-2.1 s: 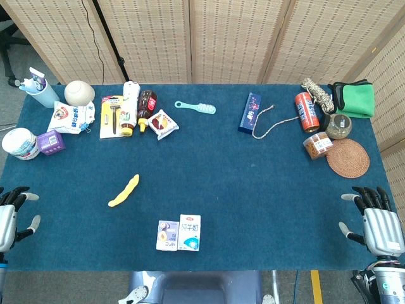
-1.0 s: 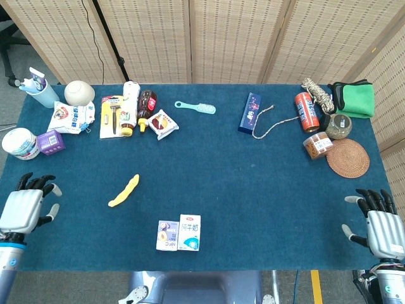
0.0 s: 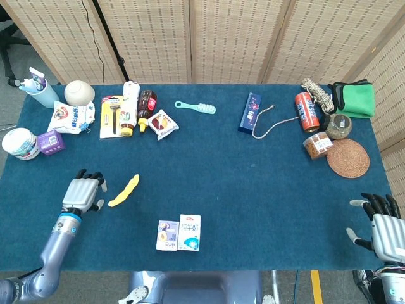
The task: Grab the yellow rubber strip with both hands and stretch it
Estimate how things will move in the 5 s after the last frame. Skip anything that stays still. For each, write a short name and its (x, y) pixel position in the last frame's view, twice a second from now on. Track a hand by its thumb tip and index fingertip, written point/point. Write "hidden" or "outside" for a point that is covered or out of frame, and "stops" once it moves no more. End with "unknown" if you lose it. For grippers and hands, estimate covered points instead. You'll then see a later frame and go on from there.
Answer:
yellow rubber strip: (126, 191) (126, 191) (130, 192) (135, 192) (135, 196) (133, 192) (136, 185) (154, 185) (179, 190) (198, 191) (210, 190)
left robot hand: (102, 201)/(106, 191) (110, 202)/(113, 191) (118, 203)/(122, 193) (127, 205)/(130, 194) (127, 207)/(130, 199) (123, 201)/(125, 194) (124, 191)/(127, 185) (142, 188)/(147, 182) (167, 189)/(173, 185) (187, 190)/(193, 185) (199, 188)/(205, 184)
right robot hand: (348, 229)/(351, 203) (350, 231)/(353, 204) (352, 232)/(355, 206) (355, 234)/(358, 208) (356, 234)/(359, 207) (352, 231)/(355, 204) (338, 224)/(339, 196) (310, 214)/(309, 187) (283, 209)/(280, 185) (266, 207)/(264, 186) (254, 206)/(252, 186)

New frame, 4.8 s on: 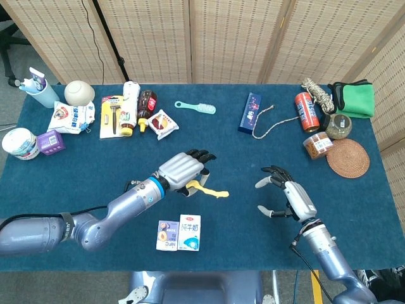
yellow rubber strip: (207, 191) (215, 189) (219, 189) stops
left robot hand: (196, 189)/(202, 184) (204, 187)/(210, 183) (209, 187)/(214, 183) (210, 188)/(215, 183) (210, 188)/(216, 184) (212, 189)/(217, 184) (212, 189)/(217, 184) (210, 188)/(216, 184) (208, 185)/(213, 181) stops
right robot hand: (259, 206)/(256, 186) (248, 205)/(245, 185) (239, 202)/(236, 185) (235, 199)/(232, 186) (233, 197)/(230, 188) (232, 197)/(229, 189) (234, 195)/(231, 188) (235, 194)/(233, 188) (237, 194)/(236, 188) stops

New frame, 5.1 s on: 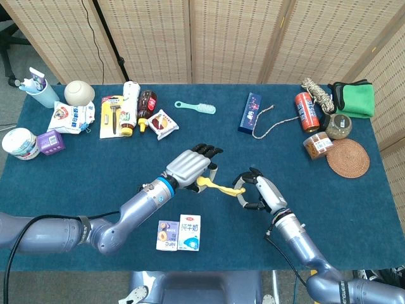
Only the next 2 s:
yellow rubber strip: (220, 187) (220, 184) (219, 179) (214, 174) (210, 169)
left robot hand: (206, 186)/(211, 181) (201, 179)/(206, 174) (195, 167)/(200, 161) (183, 155)/(188, 149) (171, 146)/(176, 139)
right robot hand: (239, 195)/(237, 188) (242, 195)/(240, 188) (246, 195)/(244, 188) (252, 193)/(249, 187) (254, 193)/(252, 186)

